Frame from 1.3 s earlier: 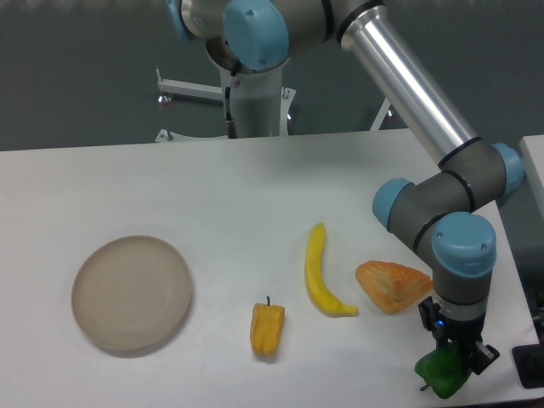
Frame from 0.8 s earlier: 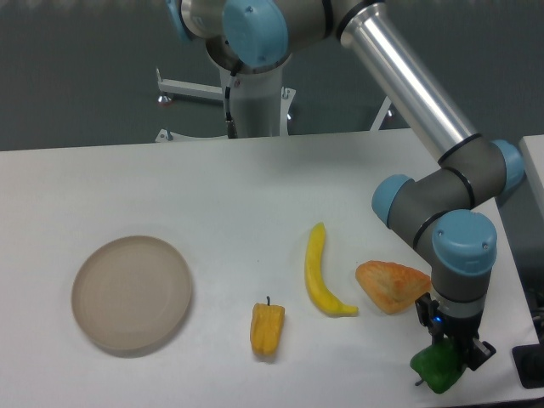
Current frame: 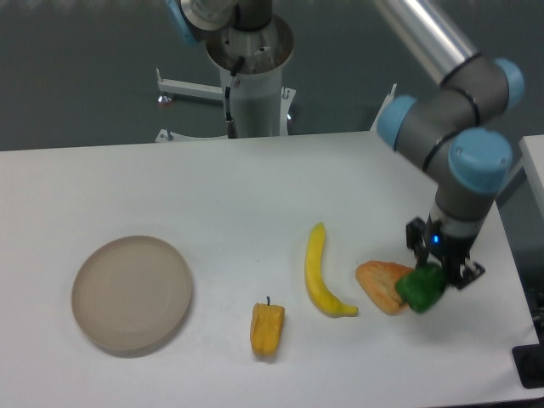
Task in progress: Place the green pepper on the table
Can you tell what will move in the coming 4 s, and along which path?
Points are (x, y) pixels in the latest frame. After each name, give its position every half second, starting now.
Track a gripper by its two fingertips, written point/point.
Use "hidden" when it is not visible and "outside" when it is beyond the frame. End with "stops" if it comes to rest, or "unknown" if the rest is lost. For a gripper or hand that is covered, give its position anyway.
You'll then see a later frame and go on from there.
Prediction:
green pepper: (420, 287) (400, 228) (394, 209) (390, 211) stops
gripper: (440, 285)/(425, 272) (416, 227)/(405, 214) (410, 207)/(401, 195) (407, 210)/(396, 198) (402, 213)/(392, 200) (411, 218)/(390, 194) (429, 220)/(401, 190) (450, 225)/(421, 191) (447, 258)/(411, 225)

